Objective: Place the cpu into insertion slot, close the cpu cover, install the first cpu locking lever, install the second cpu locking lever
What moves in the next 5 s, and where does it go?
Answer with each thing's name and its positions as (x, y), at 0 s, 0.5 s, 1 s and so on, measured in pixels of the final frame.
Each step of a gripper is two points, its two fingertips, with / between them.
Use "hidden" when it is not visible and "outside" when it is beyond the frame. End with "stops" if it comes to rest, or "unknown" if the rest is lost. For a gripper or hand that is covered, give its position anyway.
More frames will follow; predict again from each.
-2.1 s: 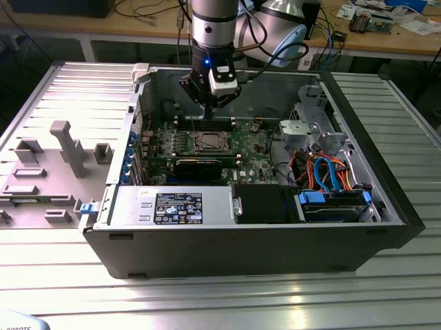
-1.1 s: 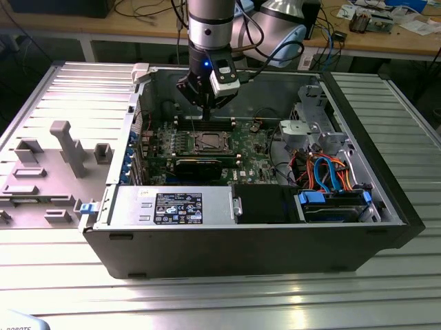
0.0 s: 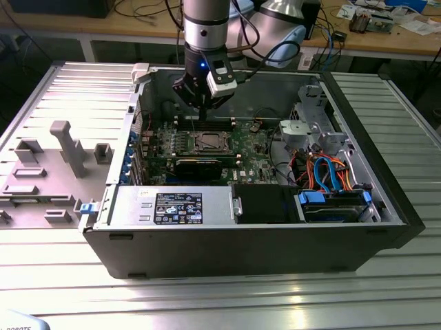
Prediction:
gripper: (202, 120)/(202, 120) (200, 121)/(200, 121) (200, 121)/(200, 121) (200, 121)/(200, 121) (196, 122)/(196, 122) (191, 122)/(191, 122) (188, 122)/(187, 122) (187, 122)/(187, 122) (185, 121)/(185, 121) stops

